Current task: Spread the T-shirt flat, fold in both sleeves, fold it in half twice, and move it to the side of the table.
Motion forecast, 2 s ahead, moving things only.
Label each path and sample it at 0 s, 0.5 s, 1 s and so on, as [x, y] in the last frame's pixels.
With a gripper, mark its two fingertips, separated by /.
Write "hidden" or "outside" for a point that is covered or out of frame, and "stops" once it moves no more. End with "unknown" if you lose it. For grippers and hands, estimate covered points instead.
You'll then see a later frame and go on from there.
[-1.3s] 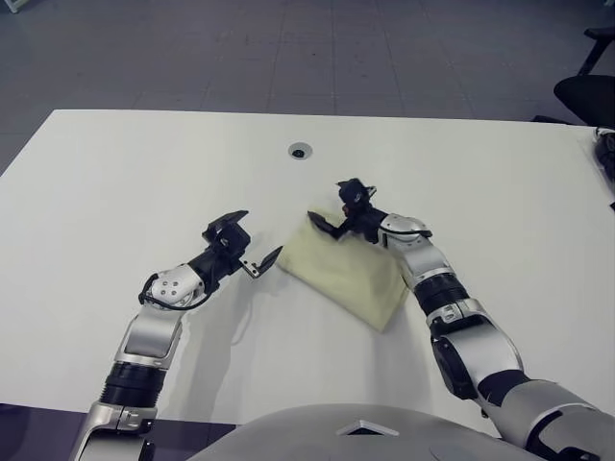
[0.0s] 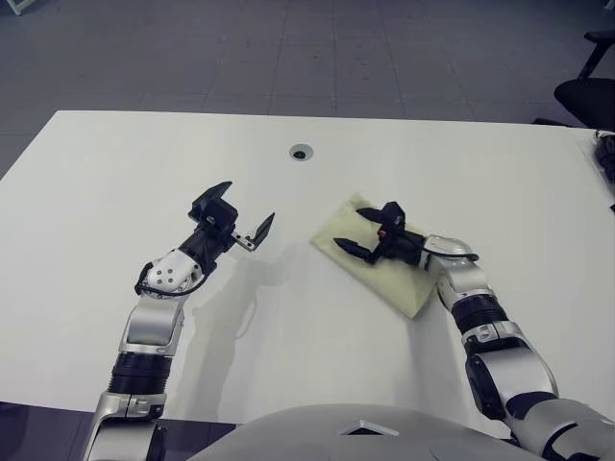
pale yellow folded T-shirt: [381, 254] [457, 244] [476, 240] stops
left gripper: [232, 181]/[275, 213] [196, 181]/[244, 204] [179, 168]/[232, 186] [178, 144]/[239, 158] [188, 123]/[256, 134]
right gripper: [333, 239]/[356, 210] [425, 207]/[472, 202] [452, 187]/[503, 186] [440, 144]/[495, 140] [411, 95]/[474, 87]

